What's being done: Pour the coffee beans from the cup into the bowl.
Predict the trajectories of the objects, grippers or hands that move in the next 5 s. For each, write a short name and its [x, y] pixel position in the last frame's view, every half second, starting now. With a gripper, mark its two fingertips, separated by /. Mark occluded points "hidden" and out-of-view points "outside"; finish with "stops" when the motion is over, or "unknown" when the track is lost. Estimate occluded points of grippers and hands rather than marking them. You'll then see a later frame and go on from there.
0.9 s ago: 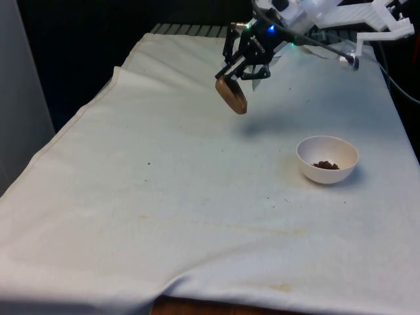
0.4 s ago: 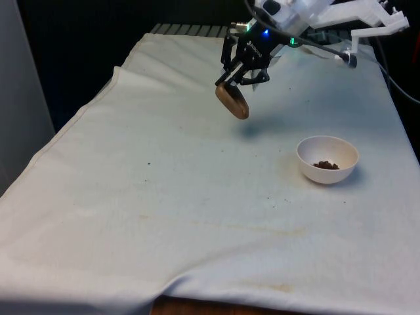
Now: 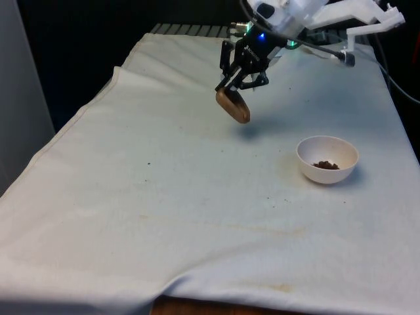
small wooden cup: [233, 105] [235, 113] [238, 119] [241, 121] [245, 123] [247, 124] [247, 124] [245, 126] [240, 129] [236, 131] [236, 131]
robot gripper: [217, 90]/[226, 93] [219, 99]/[228, 102] [221, 106]/[230, 109] [224, 109]/[233, 112] [228, 112]/[236, 114] [230, 114]/[237, 116] [230, 114]/[237, 116] [228, 115]/[236, 118] [224, 110]/[241, 119] [218, 100]/[248, 115] [216, 87]/[247, 101]

